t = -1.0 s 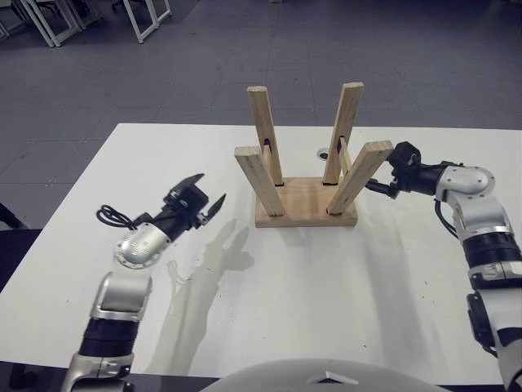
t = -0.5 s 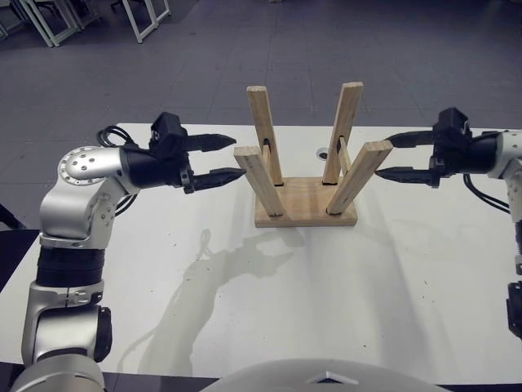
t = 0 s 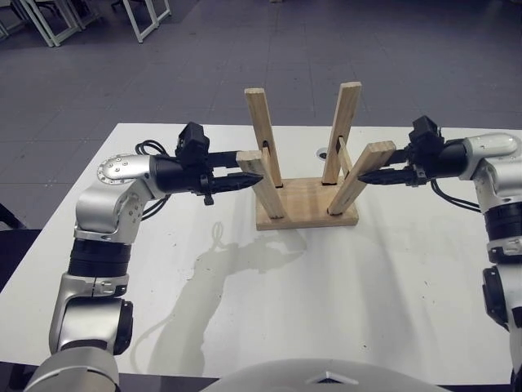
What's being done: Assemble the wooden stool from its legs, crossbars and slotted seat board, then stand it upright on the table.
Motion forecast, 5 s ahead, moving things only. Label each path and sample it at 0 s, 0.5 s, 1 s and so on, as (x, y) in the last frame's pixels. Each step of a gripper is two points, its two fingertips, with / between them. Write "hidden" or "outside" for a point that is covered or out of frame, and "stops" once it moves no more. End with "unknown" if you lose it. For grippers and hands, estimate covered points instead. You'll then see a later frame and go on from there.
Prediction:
wooden stool: (309, 171) (316, 186) (303, 179) (300, 178) (299, 179) (303, 178) (310, 176) (296, 183) (293, 138) (281, 117) (272, 109)
left gripper: (256, 158)/(263, 177) (239, 122)/(247, 133) (225, 119)/(226, 111) (220, 152)/(223, 150) (224, 188)/(231, 198) (237, 198)/(243, 212) (248, 192)/(254, 207) (241, 197)/(248, 214) (227, 119)/(230, 110) (216, 93)/(211, 71) (197, 99)/(191, 73)
right gripper: (367, 161)/(357, 178) (384, 124)/(378, 136) (351, 132)/(347, 127) (366, 157)/(360, 159) (372, 188)/(364, 205) (349, 208)/(342, 232) (348, 209)/(342, 228) (346, 201)/(340, 218) (351, 131)/(349, 125) (328, 110)/(324, 83) (325, 99)/(324, 71)

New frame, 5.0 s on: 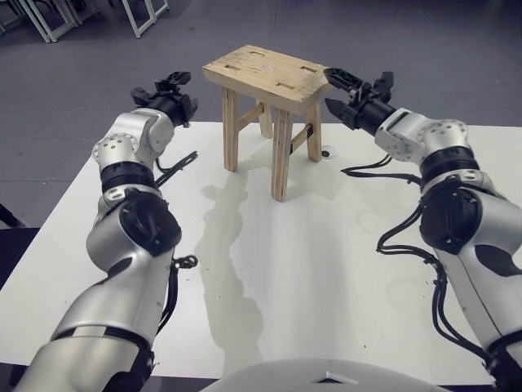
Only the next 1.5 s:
left gripper: (197, 99)/(191, 73) (187, 139)/(213, 136) (206, 148)/(235, 148) (184, 151)/(212, 151)
right gripper: (325, 99)/(324, 71) (388, 158)/(358, 165) (396, 152)/(361, 160) (381, 159)/(348, 166)

